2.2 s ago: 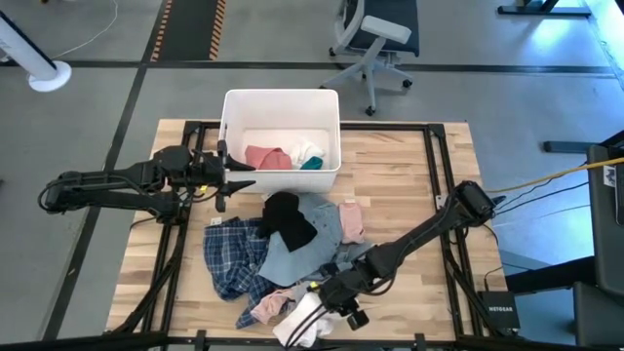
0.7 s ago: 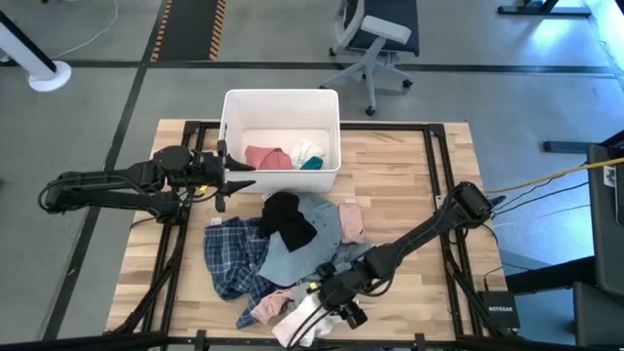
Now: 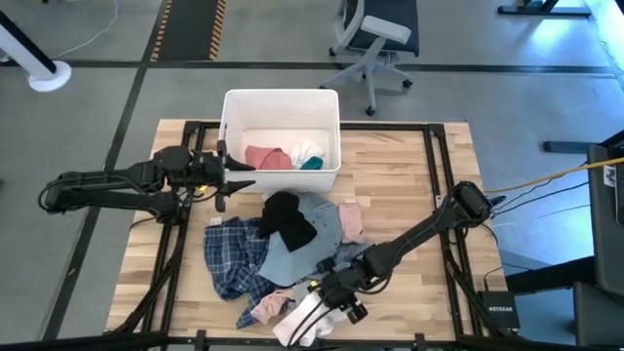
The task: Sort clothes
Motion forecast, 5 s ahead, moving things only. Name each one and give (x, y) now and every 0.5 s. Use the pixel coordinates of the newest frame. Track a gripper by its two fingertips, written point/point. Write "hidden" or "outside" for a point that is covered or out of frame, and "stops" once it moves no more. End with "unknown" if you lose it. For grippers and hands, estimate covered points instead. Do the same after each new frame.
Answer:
pale pink garment: (308, 320) (310, 315) (315, 260) (309, 176) (310, 114) (312, 114) (311, 136) (311, 154) stops
robot's right gripper: (330, 305)/(325, 297) (328, 297)/(326, 295) (316, 222)/(315, 219) (314, 125)/(314, 123) (319, 71)/(320, 69) (313, 81)/(315, 77) (330, 115)/(332, 100) (354, 193)/(350, 179) (361, 245)/(355, 232) (358, 239)/(353, 230) (351, 228)/(351, 226)

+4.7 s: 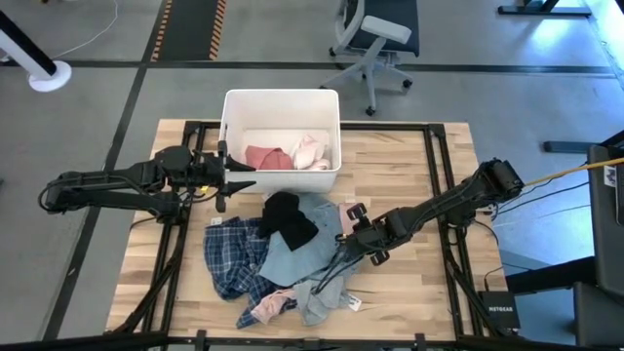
small pink garment: (351, 222) (347, 215) (338, 185) (318, 141) (308, 140) (308, 151) stops
robot's right gripper: (356, 235)/(355, 233) (343, 217)/(343, 217) (332, 170)/(332, 169) (319, 121)/(319, 119) (312, 123)/(313, 116) (320, 153)/(317, 139) (298, 230)/(290, 219) (282, 284)/(274, 272) (276, 297)/(271, 284) (284, 305)/(278, 292) (285, 301)/(281, 294)

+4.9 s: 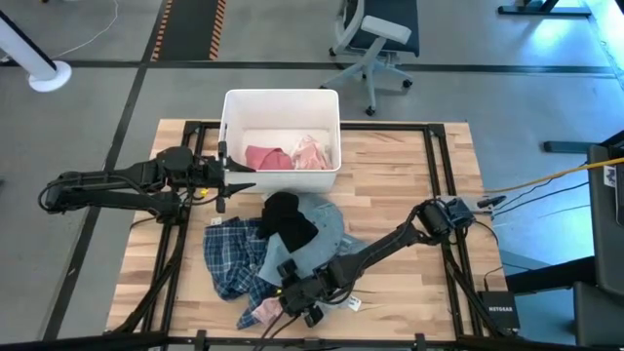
small pink garment: (272, 307) (272, 277) (271, 247) (272, 203) (279, 149) (288, 146) (294, 156) (300, 159) stops
robot's right gripper: (286, 303)/(281, 293) (278, 296)/(277, 295) (269, 273)/(269, 273) (270, 192)/(270, 191) (272, 120)/(272, 120) (281, 122)/(283, 112) (294, 137)/(296, 120) (295, 136)/(296, 120) (314, 162)/(313, 147) (312, 199)/(310, 182) (313, 280)/(309, 263)

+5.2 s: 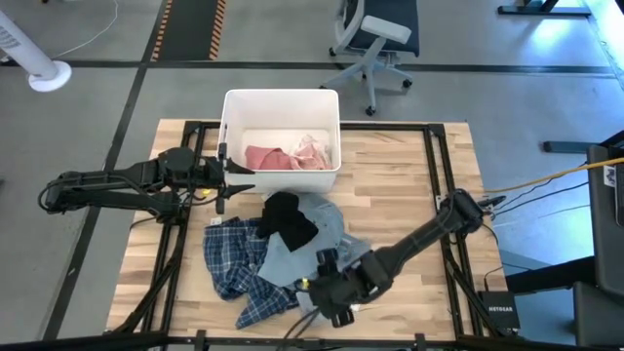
gray garment with white tag: (323, 299) (323, 299) (323, 299) (323, 300) (313, 286) (296, 261) (286, 231) (286, 193) (287, 155) (284, 146) (284, 138)
robot's right gripper: (320, 297)/(316, 280) (325, 295)/(322, 279) (321, 300)/(318, 285) (324, 304)/(322, 295) (318, 299)/(318, 297) (300, 268)/(300, 266) (289, 202)/(289, 200) (293, 161)/(293, 159) (295, 144)/(295, 142) (294, 141)/(294, 139) (290, 130)/(290, 128)

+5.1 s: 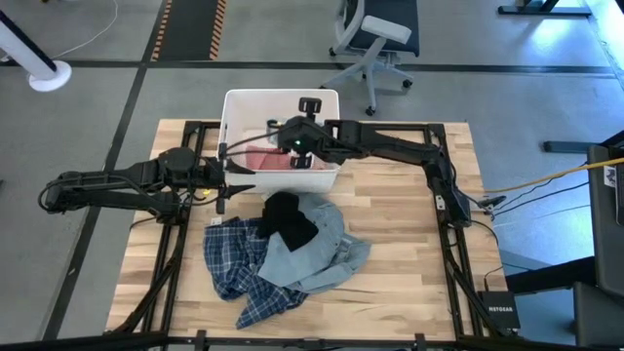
black garment: (287, 220) (287, 220) (287, 220) (287, 220) (287, 220) (287, 220) (287, 220) (287, 219) (287, 218) (289, 207) (293, 180)
robot's left gripper: (255, 173)/(255, 185) (255, 173)/(255, 185) (255, 173)/(255, 185) (255, 174)/(255, 185) (255, 174)/(255, 185) (255, 173)/(255, 185) (255, 173)/(255, 185) (251, 172)/(251, 183) (236, 168)/(235, 180) stops
robot's right gripper: (292, 125)/(292, 123) (291, 124)/(294, 116) (295, 143)/(300, 129) (295, 149)/(300, 135) (289, 204)/(289, 188) (278, 233)/(276, 217) (275, 229)/(273, 213) (275, 226)/(273, 214) (277, 216)/(277, 214) (277, 173)/(277, 173) (283, 102)/(283, 101)

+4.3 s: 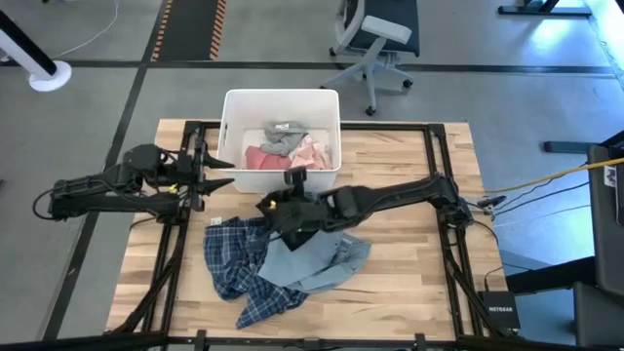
black garment: (288, 217) (291, 190) (295, 163) (298, 137) (298, 151) stops
robot's right gripper: (279, 195)/(279, 193) (282, 133)/(282, 132) (290, 78)/(291, 77) (292, 103)/(295, 97) (296, 146)/(298, 132) (301, 209)/(299, 196) (307, 250)/(306, 237) (313, 259)/(312, 246) (328, 266)/(327, 253) (319, 287)/(319, 272) (315, 283)/(315, 268)

